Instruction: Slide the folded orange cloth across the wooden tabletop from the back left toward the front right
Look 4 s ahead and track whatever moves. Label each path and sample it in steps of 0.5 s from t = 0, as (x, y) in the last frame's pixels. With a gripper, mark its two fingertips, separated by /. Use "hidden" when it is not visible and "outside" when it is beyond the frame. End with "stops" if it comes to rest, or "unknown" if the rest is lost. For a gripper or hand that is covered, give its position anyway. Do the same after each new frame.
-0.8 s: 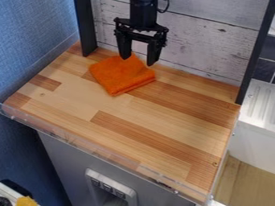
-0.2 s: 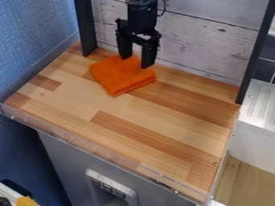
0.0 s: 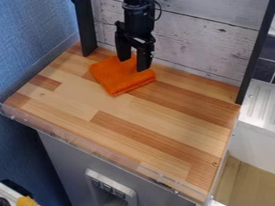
folded orange cloth: (122, 74) (122, 74) (122, 74) (122, 74) (122, 74) (128, 81) (150, 98) (159, 108) (167, 117)
black robot gripper: (123, 61)/(141, 71) (126, 63)/(137, 71) (130, 65)/(134, 72) (129, 67)/(131, 73) (128, 73)/(130, 76) (135, 81)/(138, 83) (158, 100)/(162, 101) (166, 108)/(170, 109) (173, 117)/(178, 118)

